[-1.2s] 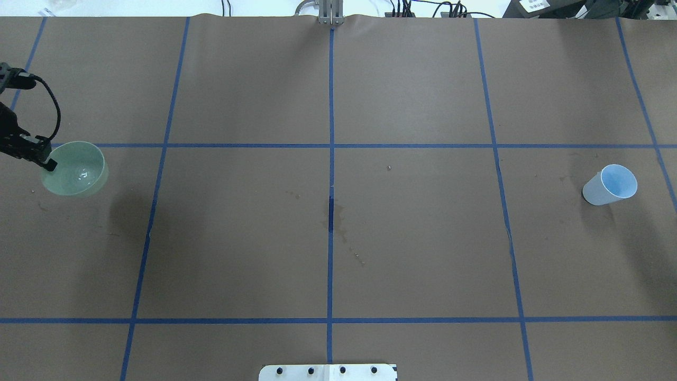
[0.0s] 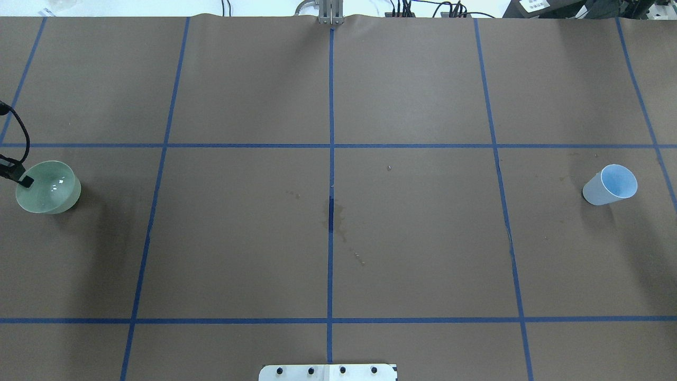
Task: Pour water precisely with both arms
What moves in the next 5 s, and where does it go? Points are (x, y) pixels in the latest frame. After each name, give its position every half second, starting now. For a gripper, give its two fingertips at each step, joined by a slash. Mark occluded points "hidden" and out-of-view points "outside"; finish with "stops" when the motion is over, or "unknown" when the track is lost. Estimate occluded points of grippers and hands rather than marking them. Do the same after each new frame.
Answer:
robot's left gripper: (28, 183)/(29, 184) (27, 180)/(36, 182) (20, 166)/(46, 170) outside outside outside outside outside outside stops

